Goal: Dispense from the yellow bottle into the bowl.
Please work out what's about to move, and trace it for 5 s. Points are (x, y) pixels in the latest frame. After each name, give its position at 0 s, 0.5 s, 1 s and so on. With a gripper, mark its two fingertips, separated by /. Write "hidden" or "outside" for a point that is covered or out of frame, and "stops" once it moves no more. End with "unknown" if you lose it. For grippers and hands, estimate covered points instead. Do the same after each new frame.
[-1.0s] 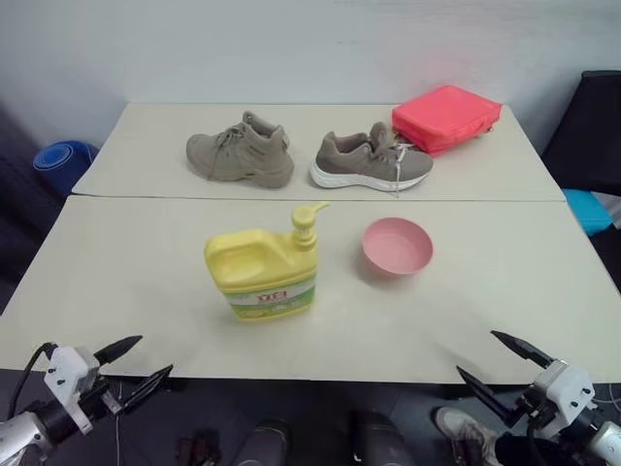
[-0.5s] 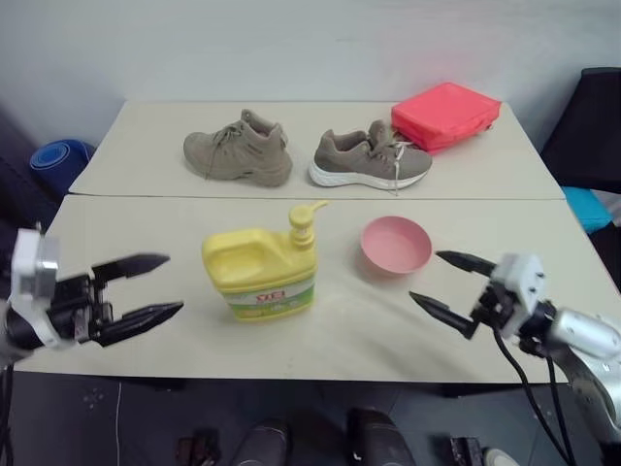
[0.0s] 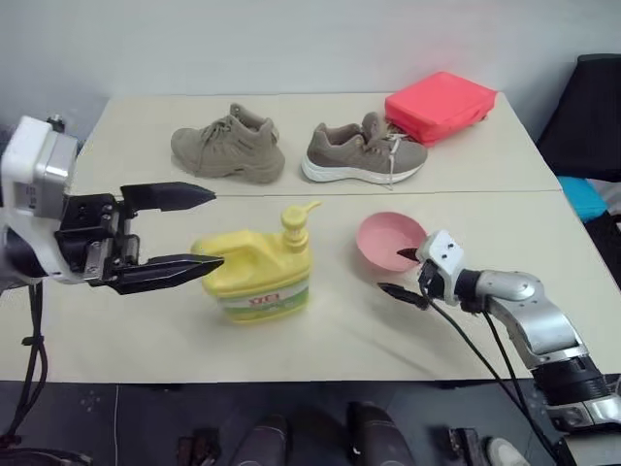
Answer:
pink bowl: (391, 244) (387, 239) (379, 219) (352, 196) (339, 201) (339, 201) (339, 201) (336, 199) (337, 199) (355, 198) (416, 243)
left gripper: (216, 196)/(224, 260) (231, 206)/(240, 267) (211, 158)/(217, 205) (288, 195)/(289, 199) (293, 196)/(294, 200) (298, 197)/(300, 201) (293, 200)/(295, 204) (295, 205)/(296, 209) (292, 210)/(293, 213) (279, 214)/(280, 218) (187, 222)/(191, 229)
right gripper: (396, 252)/(376, 283) (375, 256)/(370, 267) (368, 244)/(361, 252) (351, 225)/(344, 240) (339, 228)/(333, 244) (339, 228)/(334, 243) (339, 228)/(334, 243) (335, 227)/(330, 242) (337, 228)/(331, 243) (354, 226)/(348, 241) (409, 264)/(401, 274)

